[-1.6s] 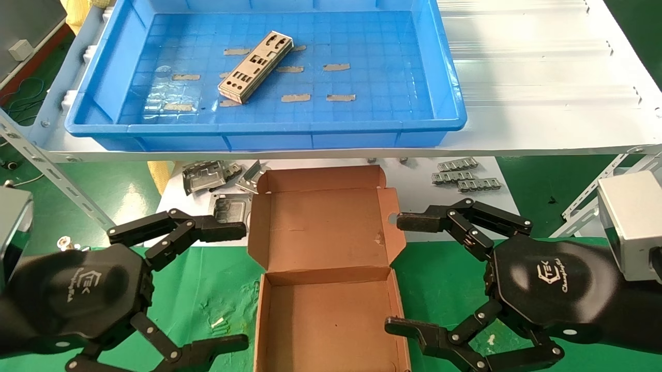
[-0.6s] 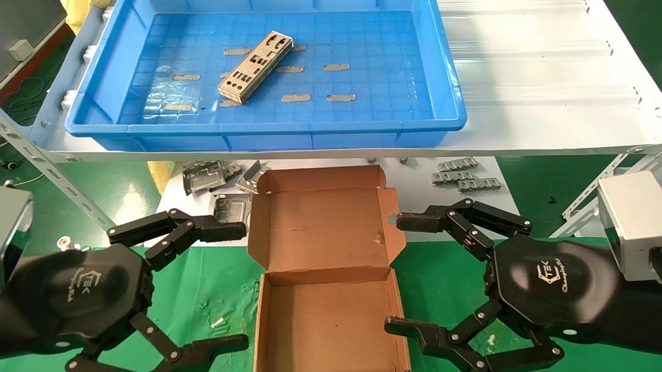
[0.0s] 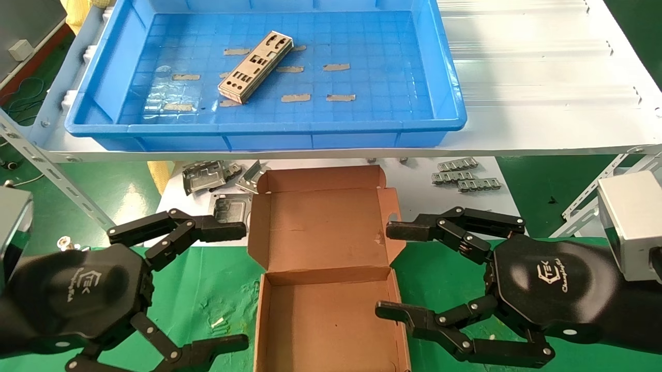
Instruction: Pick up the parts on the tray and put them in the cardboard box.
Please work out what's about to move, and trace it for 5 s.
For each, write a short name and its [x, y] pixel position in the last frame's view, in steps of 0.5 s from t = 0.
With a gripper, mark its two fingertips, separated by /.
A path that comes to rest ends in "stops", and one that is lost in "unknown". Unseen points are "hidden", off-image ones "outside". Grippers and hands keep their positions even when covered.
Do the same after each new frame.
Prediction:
metal I/O shield plate: [255, 65] [255, 65] [255, 65] [255, 65] [255, 65] [255, 65] [255, 65] [255, 65] [254, 61] [251, 52] [250, 49]
metal I/O shield plate: [255, 67] [255, 67] [255, 67] [255, 67] [255, 67] [255, 67] [255, 67] [255, 67] [255, 63] [252, 54] [250, 51]
robot's left gripper: [233, 326]/[234, 236] [233, 326]/[234, 236] [234, 313]/[232, 225] [250, 148]/[229, 91] [275, 57]/[245, 24] [281, 59]/[251, 31] [277, 61]/[246, 35] [276, 60]/[248, 38] [271, 52]/[254, 38] [268, 40]/[255, 30] [264, 37]/[252, 26]
robot's right gripper: [383, 315]/[388, 230] [374, 290]/[377, 247] [372, 273]/[373, 262] [372, 270]/[373, 265] [372, 270]/[373, 265] [372, 270]/[373, 265] [372, 280]/[375, 255] [378, 304]/[383, 237] [387, 324]/[393, 225] [390, 329]/[396, 222] [390, 329]/[396, 222]

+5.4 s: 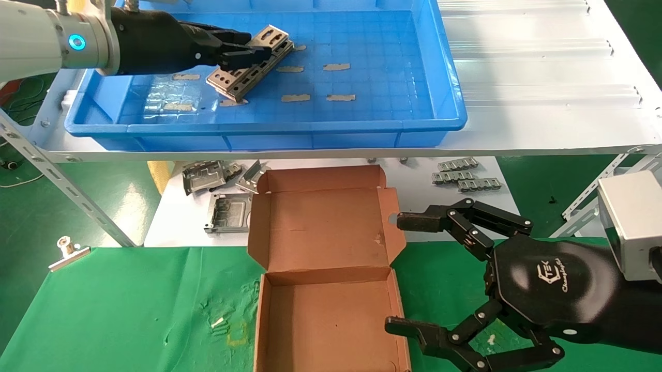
metal I/O shield plate: [247, 59] [251, 66] [251, 67] [251, 67] [248, 64] [246, 45] [258, 48] [272, 119] [293, 240] [333, 295] [334, 309]
robot's left gripper: [264, 46]/[252, 37] [267, 54]/[255, 45] [270, 54]/[254, 42] [270, 53]/[253, 40] [267, 46]/[255, 37] [265, 23]/[252, 14] [277, 22]/[266, 10] [286, 98]/[280, 81] [312, 235]/[310, 214] [347, 302]/[347, 282] [344, 311]/[345, 293]

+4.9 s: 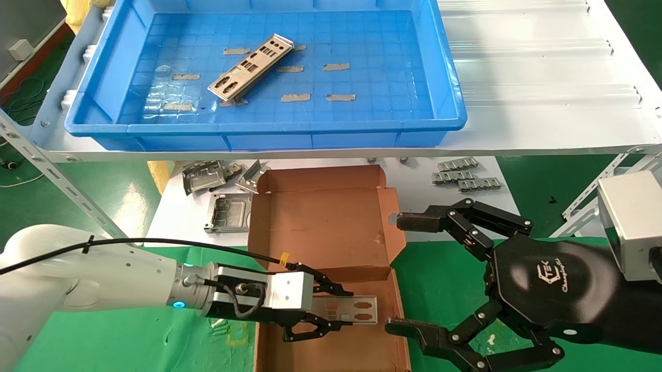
robot's left gripper: [345, 313]/[346, 295] [346, 307]/[345, 290] [350, 311]/[348, 283] [351, 312]/[346, 266] [346, 310]/[340, 257] [327, 290]/[319, 236] [298, 276]/[289, 219] [266, 282]/[258, 215] [236, 321]/[235, 233] [231, 332]/[232, 238] [233, 328]/[233, 236]

